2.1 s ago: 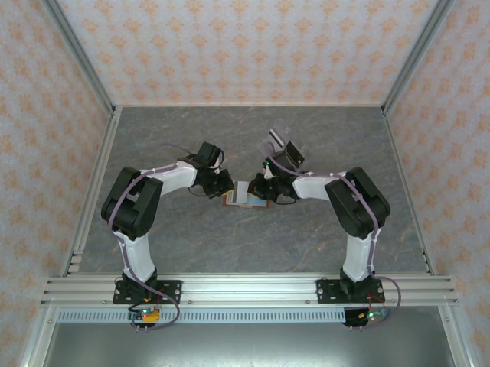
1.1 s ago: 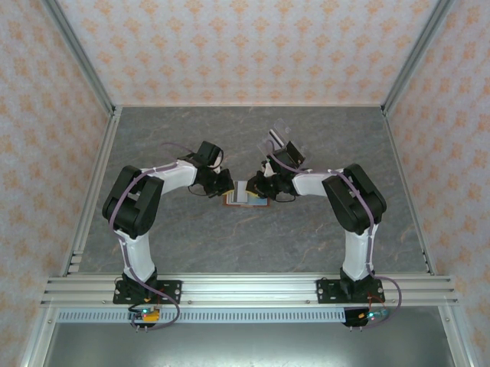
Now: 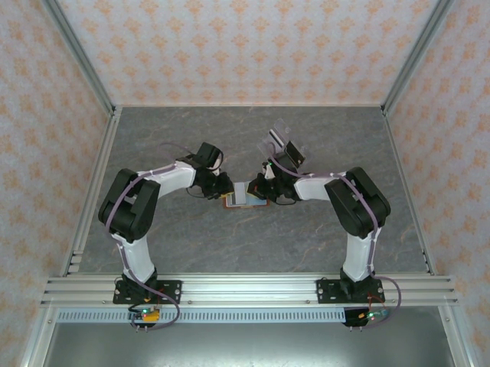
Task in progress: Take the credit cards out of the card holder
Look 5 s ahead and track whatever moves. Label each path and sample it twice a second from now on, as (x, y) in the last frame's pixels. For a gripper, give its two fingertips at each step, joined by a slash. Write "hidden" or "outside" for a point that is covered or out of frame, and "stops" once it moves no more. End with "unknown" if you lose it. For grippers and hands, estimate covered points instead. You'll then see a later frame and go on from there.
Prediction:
robot's right gripper: (247, 191)/(247, 191) (246, 192)/(250, 194) (245, 192)/(250, 195) (247, 194)/(249, 196) (247, 194)/(250, 195) (248, 194)/(248, 194) (249, 195)/(249, 195) (254, 193)/(254, 193) (252, 196)/(252, 196) (254, 197)/(254, 197) (257, 195)/(257, 195)

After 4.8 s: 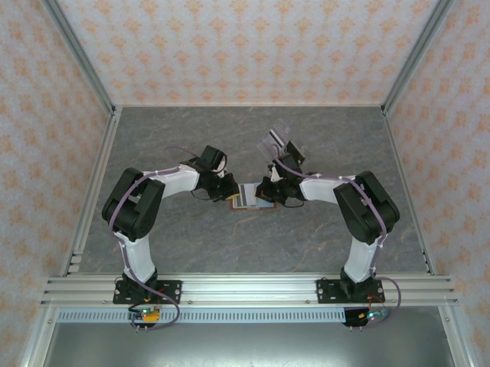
white card with black stripe: (248, 194) (249, 195) (251, 196) (252, 195) (255, 194) (264, 178) (270, 149) (272, 138) (272, 140) (273, 142) hidden
robot's left gripper: (236, 195)/(238, 194) (236, 194)/(238, 193) (239, 195)/(241, 194) (240, 195)/(241, 194) (237, 194)/(238, 194) (228, 193)/(232, 191) (196, 179)/(217, 170) (189, 182)/(213, 173) stops
robot's right gripper: (257, 195)/(257, 195) (258, 196)/(258, 196) (259, 197)/(260, 198) (254, 195)/(258, 197) (260, 193)/(260, 193) (267, 183)/(267, 183) (276, 141)/(276, 141) (277, 132)/(277, 132) (277, 135)/(277, 135) (276, 138)/(280, 136) (273, 142)/(287, 139)

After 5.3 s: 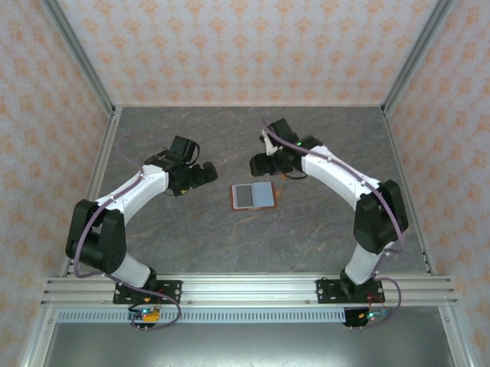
brown card holder: (253, 196) (253, 196) (253, 196) (254, 196) (254, 196) (254, 195) (251, 195) (241, 198) stops
robot's left gripper: (188, 187)/(212, 177) (191, 186)/(215, 174) (201, 187)/(221, 176) (229, 194)/(238, 189) (235, 197)/(240, 194) (238, 196)/(242, 194) (240, 194)/(240, 194) (230, 195)/(234, 194) (245, 195)/(257, 188) (225, 189)/(237, 180) (228, 191)/(237, 184)
robot's right gripper: (255, 169)/(272, 167) (247, 195)/(260, 194) (252, 195)/(261, 194) (254, 194)/(261, 194) (254, 194)/(261, 194) (254, 194)/(261, 194) (255, 192)/(264, 192) (259, 181)/(269, 183) (266, 174)/(276, 177) (256, 175)/(266, 177) (252, 192)/(257, 193)

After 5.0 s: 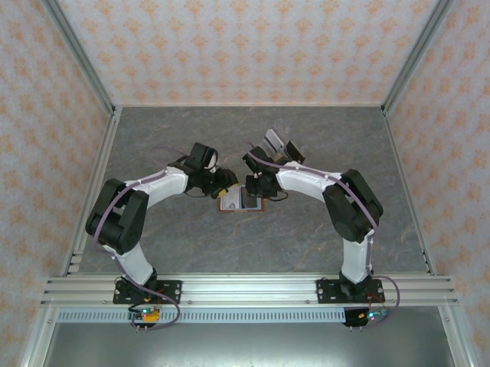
robot's left gripper: (228, 191)/(237, 184) (232, 194)/(239, 190) (237, 194)/(241, 192) (239, 195)/(242, 192) (241, 195)/(244, 193) (241, 194)/(243, 193) (241, 194)/(242, 194) (237, 192)/(237, 192) stops

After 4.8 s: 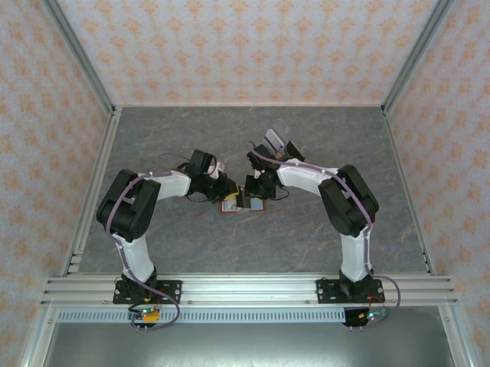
black credit card: (243, 197) (236, 194) (232, 173) (241, 155) (249, 148) (274, 144) (294, 151) stops
robot's left gripper: (237, 194)/(238, 193) (231, 189)/(231, 189) (226, 169)/(226, 169) (235, 150)/(235, 150) (234, 150)/(236, 147) (201, 169)/(222, 156) (189, 173)/(213, 161) stops
robot's right gripper: (248, 196)/(253, 197) (250, 195)/(255, 196) (244, 163)/(256, 168) (241, 146)/(247, 153) (245, 144)/(245, 144) (276, 138)/(276, 138) (293, 139)/(293, 139) (293, 142)/(293, 142) (294, 142)/(294, 142) (293, 147)/(294, 146) (289, 147)/(300, 142)

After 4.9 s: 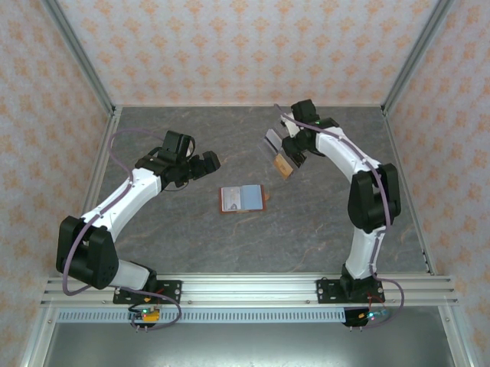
robot's left gripper: (191, 175)/(215, 164) (186, 179)/(209, 166) (183, 185)/(206, 172) (191, 190)/(211, 176) (214, 195)/(222, 190) (222, 195)/(225, 193) (225, 195)/(227, 194) (225, 195)/(227, 195) (224, 195)/(228, 193) (225, 194)/(228, 193) (229, 192)/(230, 191)
robot's right gripper: (289, 149)/(298, 144) (268, 159)/(283, 156) (238, 187)/(246, 187) (238, 191)/(242, 192) (239, 191)/(243, 192) (239, 191)/(242, 192) (239, 191)/(242, 192) (240, 191)/(241, 192) (243, 191)/(243, 191) stops

